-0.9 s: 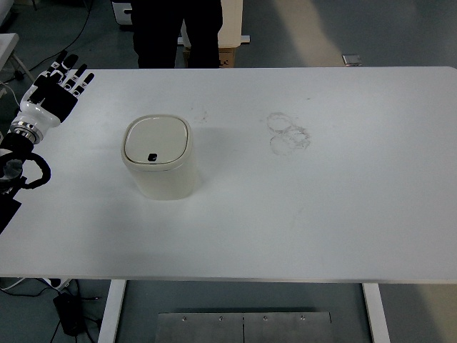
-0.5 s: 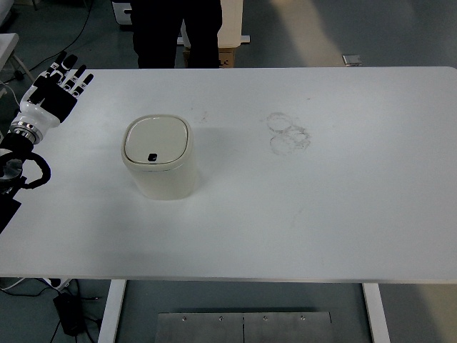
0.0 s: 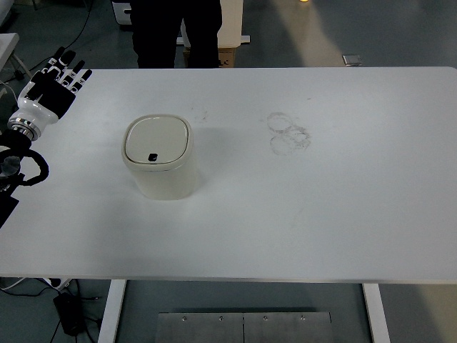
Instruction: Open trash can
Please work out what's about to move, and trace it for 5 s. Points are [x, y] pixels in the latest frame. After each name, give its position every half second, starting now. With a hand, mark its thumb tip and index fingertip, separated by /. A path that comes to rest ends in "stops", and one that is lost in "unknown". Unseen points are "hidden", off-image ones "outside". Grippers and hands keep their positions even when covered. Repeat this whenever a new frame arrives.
black and white robot hand: [72, 94]/[91, 71] [72, 75]/[91, 50] [63, 59]/[84, 34] [57, 40]/[77, 11] [103, 56]/[119, 31] [125, 86]/[148, 42] [125, 129]/[161, 68] [117, 170]/[160, 113] [117, 192]/[162, 140] [124, 199]/[169, 148] [126, 199]/[170, 148]

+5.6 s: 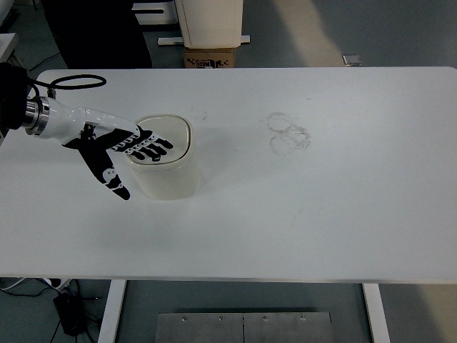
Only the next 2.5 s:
small cream trash can with hinged lid: [162, 156] [163, 148] stops
black and white robot hand: [129, 198]/[172, 147] [139, 164]/[184, 107] [146, 67]/[180, 36] outside [106, 38]/[126, 4] [89, 63]/[109, 37]

